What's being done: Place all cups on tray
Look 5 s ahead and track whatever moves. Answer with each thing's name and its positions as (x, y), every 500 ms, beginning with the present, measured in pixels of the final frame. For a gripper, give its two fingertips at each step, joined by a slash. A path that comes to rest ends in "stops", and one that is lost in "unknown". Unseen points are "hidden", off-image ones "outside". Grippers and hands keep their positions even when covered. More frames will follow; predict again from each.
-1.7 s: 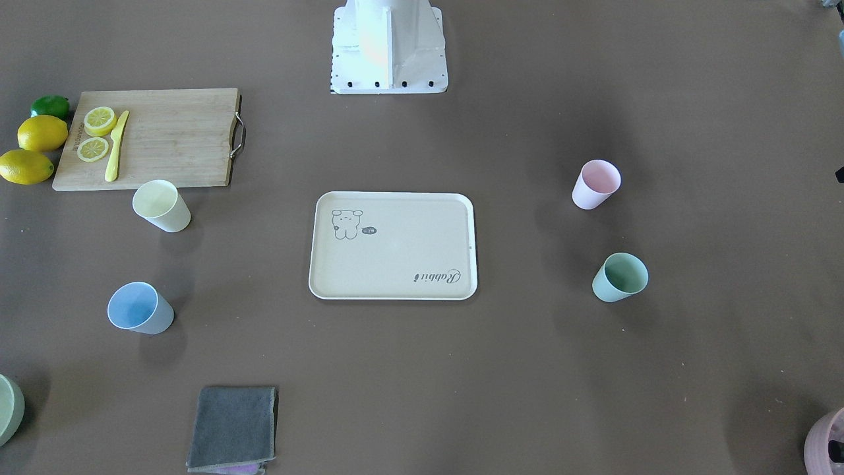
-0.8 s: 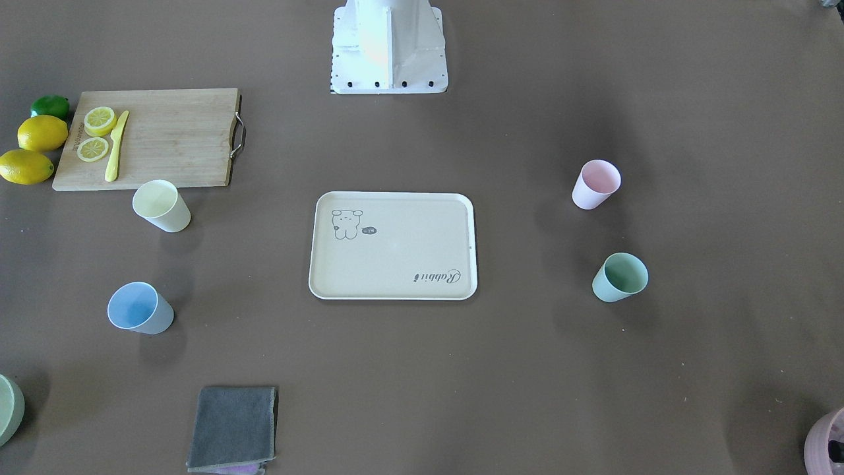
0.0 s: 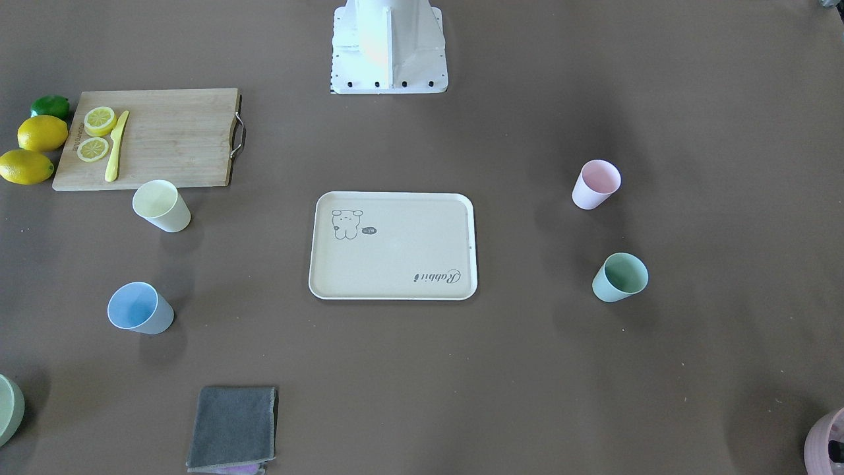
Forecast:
cream cup: (161, 206) (161, 206) (161, 206) (163, 206) (167, 206) (176, 207) (198, 211) (233, 209) (278, 202) (311, 198) (320, 199)
pink cup: (596, 185) (596, 185) (596, 185) (596, 185) (596, 185) (596, 185) (596, 185) (573, 189) (533, 197) (498, 203) (476, 207)
robot's left gripper: outside outside/(843, 174) (810, 186)/(764, 182) (739, 191)/(694, 189) (719, 195)/(675, 194) (683, 192)/(640, 191) (640, 183)/(602, 180) (610, 184)/(601, 183) (545, 196)/(544, 195) (473, 212)/(471, 212) (467, 212)/(456, 213)
robot's right gripper: outside outside (18, 188)/outside (123, 192)/(77, 204) (152, 197)/(119, 205) (161, 208)/(160, 208) (187, 214)/(185, 215) (207, 219)/(205, 219) (278, 204)/(277, 205) (311, 199)/(310, 200) (322, 203)/(297, 207)

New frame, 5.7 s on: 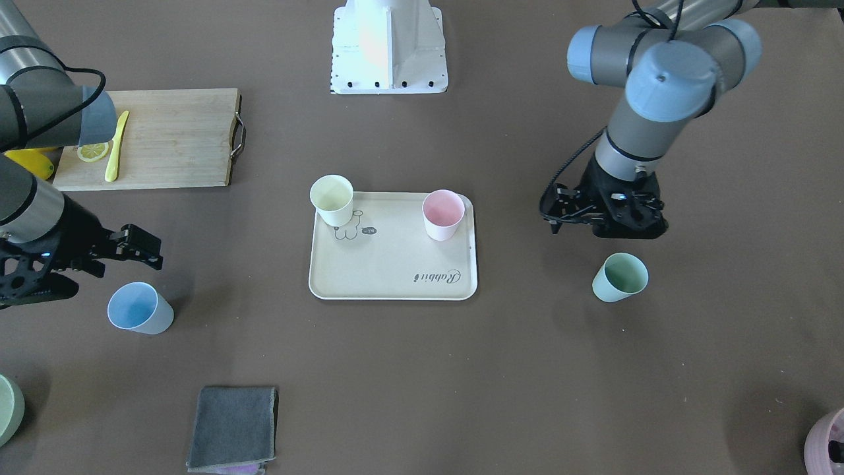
blue cup: (140, 307) (140, 307) (141, 306) (141, 305) (207, 287) (278, 267) (340, 249) stops
green cup: (620, 277) (620, 277) (620, 277) (620, 277) (583, 273) (543, 268) (501, 264) (462, 261) stops
robot's left gripper: (603, 229)/(552, 228) (679, 253)/(624, 251) (699, 263)/(645, 261) (685, 276)/(638, 275) (645, 271)/(633, 271) (607, 268)/(604, 268) (526, 262)/(524, 262) (477, 257)/(475, 257) (494, 255)/(457, 257) (613, 255)/(562, 253) (800, 236)/(741, 227)
robot's right gripper: (159, 264)/(106, 271) (120, 291)/(67, 295) (114, 302)/(84, 304) (117, 303)/(113, 304) (174, 298)/(172, 298) (276, 269)/(274, 269) (319, 248)/(317, 249) (335, 241)/(305, 243) (202, 238)/(150, 245) (76, 242)/(20, 251) (6, 244)/outside

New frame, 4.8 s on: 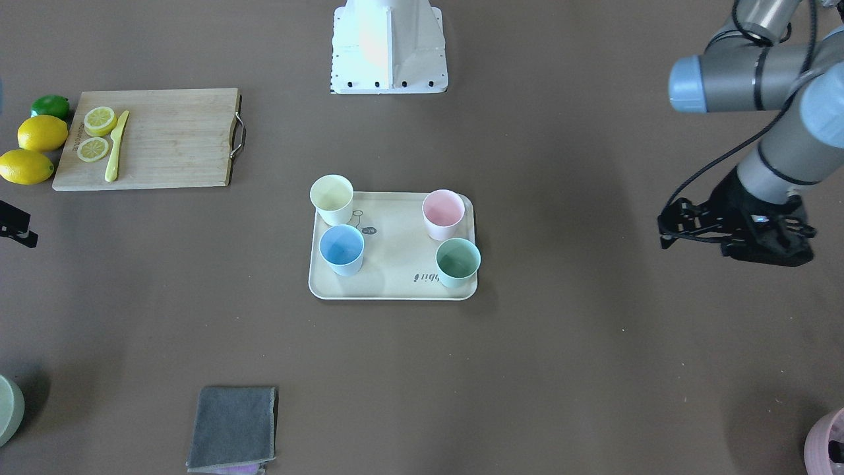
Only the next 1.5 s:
robot's left gripper: (712, 250)/(657, 244) outside/(798, 207) outside/(826, 186) outside/(835, 174)
robot's right gripper: (33, 242)/outside outside outside outside

